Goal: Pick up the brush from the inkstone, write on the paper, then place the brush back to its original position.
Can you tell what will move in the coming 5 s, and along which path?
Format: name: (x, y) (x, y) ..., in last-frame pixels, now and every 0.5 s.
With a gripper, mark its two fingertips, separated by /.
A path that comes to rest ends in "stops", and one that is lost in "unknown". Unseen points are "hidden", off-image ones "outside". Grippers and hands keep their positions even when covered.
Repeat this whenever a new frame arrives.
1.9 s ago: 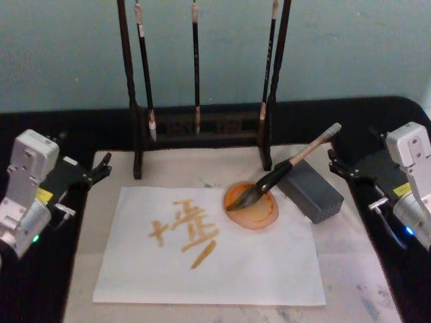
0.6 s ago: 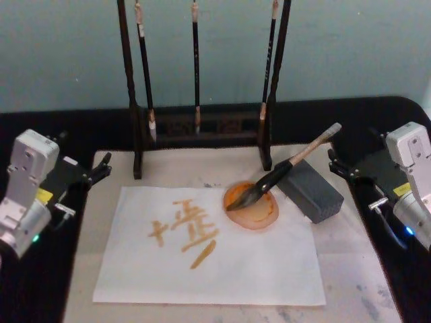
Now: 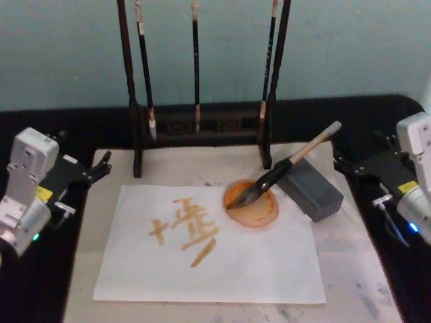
large calligraphy brush with wooden handle: (281, 170) (281, 170) (281, 170) (281, 170) (281, 170) (281, 170) (281, 170) (281, 170) (283, 168) (285, 147) (272, 140)
robot's right gripper: (336, 151)/(376, 133) (343, 139)/(377, 139) (336, 137)/(360, 150) (328, 131)/(345, 151) (316, 123)/(332, 144) (318, 118)/(333, 140) (320, 122)/(330, 136) (325, 128)/(328, 132) (326, 126)/(328, 130) (328, 102)/(331, 107) (317, 75)/(320, 78)

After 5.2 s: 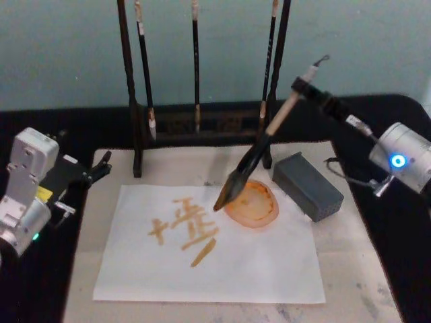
large calligraphy brush with wooden handle: (265, 140) (236, 151) (240, 154) (229, 171) (217, 189) (211, 200) (211, 202) (215, 203) (220, 207) (226, 211) (230, 216)
robot's right gripper: (295, 82)/(299, 84) (257, 91)/(263, 90) (251, 100)/(258, 97) (223, 122)/(230, 115) (208, 151)/(215, 143) (205, 163)/(212, 155) (206, 163)/(212, 155) (209, 167)/(215, 159) (213, 170)/(219, 161) (220, 176)/(226, 167) (225, 179)/(231, 170)

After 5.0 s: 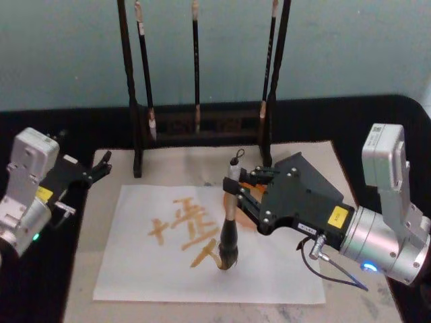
large calligraphy brush with wooden handle: (230, 216) (227, 200) (219, 180) (219, 166) (236, 148) (255, 150) (274, 157) (282, 159) (284, 161) stops
robot's right gripper: (225, 179)/(231, 170) (225, 157)/(230, 149) (221, 128)/(228, 121) (223, 116)/(230, 110) (258, 80)/(264, 79) (299, 87)/(303, 91) (319, 106)/(323, 110) (326, 113)/(328, 119) (327, 121)/(330, 126) stops

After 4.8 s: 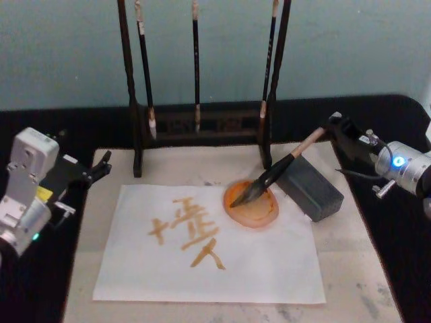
robot's right gripper: (325, 122)/(328, 127) (321, 116)/(330, 132) (319, 111)/(333, 138) (329, 113)/(350, 135) (334, 118)/(377, 108) (315, 147)/(357, 135) (312, 156)/(353, 145) stops

